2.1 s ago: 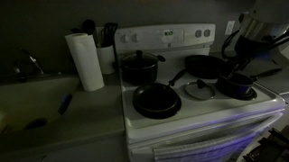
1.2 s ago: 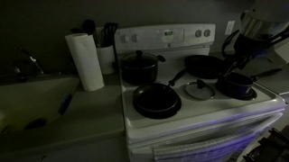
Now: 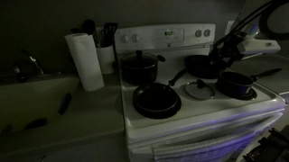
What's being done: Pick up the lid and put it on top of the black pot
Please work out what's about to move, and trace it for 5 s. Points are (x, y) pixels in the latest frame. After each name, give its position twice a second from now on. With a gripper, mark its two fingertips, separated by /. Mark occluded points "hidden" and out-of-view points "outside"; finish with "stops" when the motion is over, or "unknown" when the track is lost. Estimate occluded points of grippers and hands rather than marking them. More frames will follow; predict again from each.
glass lid with black knob: (200, 90) (200, 90) (200, 90) (200, 90) (200, 90) (200, 90) (200, 90) (200, 90) (200, 90) (201, 90) (197, 84)
gripper: (227, 66)/(211, 67) (212, 67)/(198, 69) (205, 75)/(190, 77) (209, 81)/(193, 82) (202, 78)/(188, 80) (204, 83)/(192, 87) (213, 86)/(201, 90) (211, 84)/(196, 86) (210, 83)/(196, 85) (204, 84)/(197, 85) (198, 78)/(192, 80)

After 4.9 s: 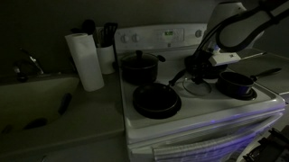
glass lid with black knob: (197, 86) (200, 73) (209, 64) (242, 64) (256, 71) (247, 68) (240, 68) (239, 73) (238, 75) (235, 74) (232, 76)
gripper: (198, 80)/(193, 81) (198, 67)/(193, 69) (209, 57)/(204, 59) (242, 56)/(234, 59) (259, 62)/(249, 64) (252, 61)/(243, 60) (246, 62)/(237, 60) (245, 68)/(237, 66) (245, 69)/(236, 67) (240, 70)/(232, 68) (237, 70)/(230, 68)

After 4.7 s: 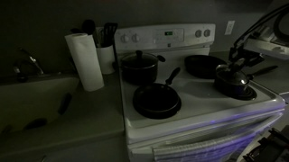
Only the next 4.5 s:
glass lid with black knob: (232, 74) (233, 77) (234, 80) (239, 82) (241, 82) (241, 81) (240, 80) stops
small black saucepan: (233, 81) (233, 84) (234, 86) (238, 88) (241, 88) (241, 87) (240, 85) stops
gripper: (238, 70)/(230, 67) (238, 72)/(230, 70) (239, 75)/(231, 73) (244, 78)/(236, 77) (246, 77)/(238, 76) (247, 76)/(238, 75) (246, 74)/(237, 73) (247, 73)/(231, 72) (251, 68)/(230, 69) (252, 54)/(230, 56)

